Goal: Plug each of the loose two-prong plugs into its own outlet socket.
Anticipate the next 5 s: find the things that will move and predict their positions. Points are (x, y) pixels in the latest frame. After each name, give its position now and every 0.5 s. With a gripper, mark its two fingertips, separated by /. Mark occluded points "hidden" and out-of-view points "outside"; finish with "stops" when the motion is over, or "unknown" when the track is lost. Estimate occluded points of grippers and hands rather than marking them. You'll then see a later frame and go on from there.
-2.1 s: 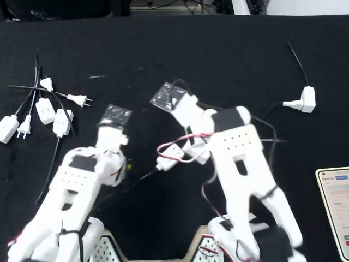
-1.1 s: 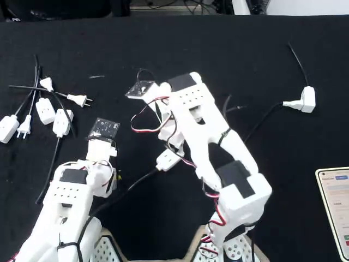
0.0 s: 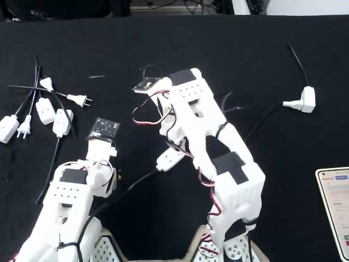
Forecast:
white two-prong plug with black cord: (183, 146) (181, 146) (180, 146) (178, 147) (177, 149) (176, 151) hidden (180, 147) stops
right gripper: (179, 150)/(185, 144) (177, 150)/(184, 144) (176, 150)/(182, 144) (174, 151)/(181, 145) (173, 152)/(179, 146) (171, 153)/(178, 147) (171, 152)/(177, 146) (176, 151)/(183, 145) stops

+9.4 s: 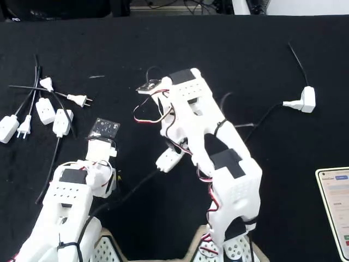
white outlet socket with black cord: (170, 159) (160, 166) (161, 165) (161, 164) (161, 164) (167, 161) (180, 153) (187, 147) stops
white two-prong plug with black cord: (183, 147) (173, 151) (174, 145) hidden hidden hidden hidden hidden hidden (198, 135) (199, 137)
left gripper: (119, 177)/(113, 175) (119, 177)/(113, 175) (128, 169)/(121, 166) (151, 175)/(145, 169) (152, 175)/(146, 169) (158, 172)/(152, 166) (171, 164)/(165, 158) (172, 160)/(166, 156) (158, 167)/(152, 163) (143, 173)/(137, 170) (137, 176)/(131, 172)
right gripper: (179, 151)/(186, 145) (170, 155)/(176, 148) (170, 148)/(177, 142) (195, 140)/(200, 133) (210, 144)/(215, 137) (219, 149)/(223, 141) (217, 149)/(221, 141) (212, 143)/(217, 136) (205, 141)/(210, 134) (198, 139)/(204, 133) (196, 140)/(202, 134)

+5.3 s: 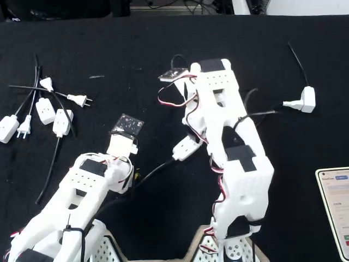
white two-prong plug with black cord: (200, 139) (199, 137) (199, 137) hidden hidden (223, 174) (222, 171) (222, 169) (215, 164) (183, 151) (153, 146)
left gripper: (137, 176)/(131, 172) (137, 176)/(131, 172) (137, 176)/(131, 172) (137, 176)/(131, 172) (137, 176)/(131, 172) (137, 176)/(131, 172) (137, 176)/(131, 172) (137, 176)/(131, 172) (136, 174)/(129, 171) (129, 166)/(122, 164) (112, 146)/(104, 147)
right gripper: (197, 142)/(203, 135) (196, 140)/(202, 133) (196, 140)/(202, 134) (202, 146)/(208, 139) (213, 153)/(217, 146) (221, 173)/(224, 165) (221, 175)/(225, 167) (221, 173)/(225, 165) (214, 169)/(218, 161) (182, 156)/(187, 148) (152, 151)/(157, 142)

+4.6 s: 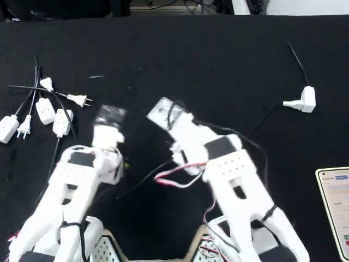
white two-prong plug with black cord: (177, 148) (147, 145) (133, 145) (132, 147) (130, 149) (130, 151) (129, 154) (126, 160) (125, 162) (131, 171) hidden
left gripper: (127, 165)/(120, 163) (108, 141)/(100, 143) (106, 135)/(98, 138) (115, 140)/(108, 143) (119, 142)/(110, 146) (113, 141)/(103, 145) (109, 136)/(92, 140) (116, 142)/(102, 146) (119, 147)/(108, 150) (116, 147)/(106, 149) (106, 144)/(94, 147)
right gripper: (176, 153)/(181, 145) (146, 150)/(151, 142) (132, 150)/(137, 141) (130, 152)/(135, 143) (129, 154)/(134, 146) (129, 156)/(134, 148) (128, 159)/(133, 151) (126, 165)/(131, 157) (124, 167)/(129, 159) (130, 165)/(137, 150) (127, 172)/(135, 155)

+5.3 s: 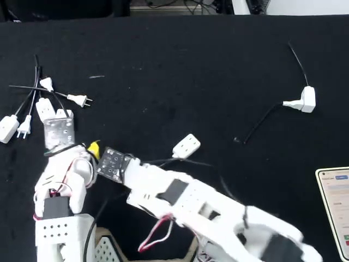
left gripper: (97, 142)/(85, 145) (91, 141)/(80, 145) (89, 142)/(79, 145) (91, 139)/(78, 143) (94, 132)/(75, 137) (115, 137)/(93, 139) (109, 137)/(89, 140) (108, 138)/(88, 141) (108, 138)/(88, 141) (111, 139)/(91, 141) (111, 139)/(91, 141)
right gripper: (119, 181)/(127, 165) (124, 181)/(133, 167) (129, 179)/(134, 171) (130, 170)/(135, 162) (125, 164)/(130, 156) (117, 171)/(122, 163) stops

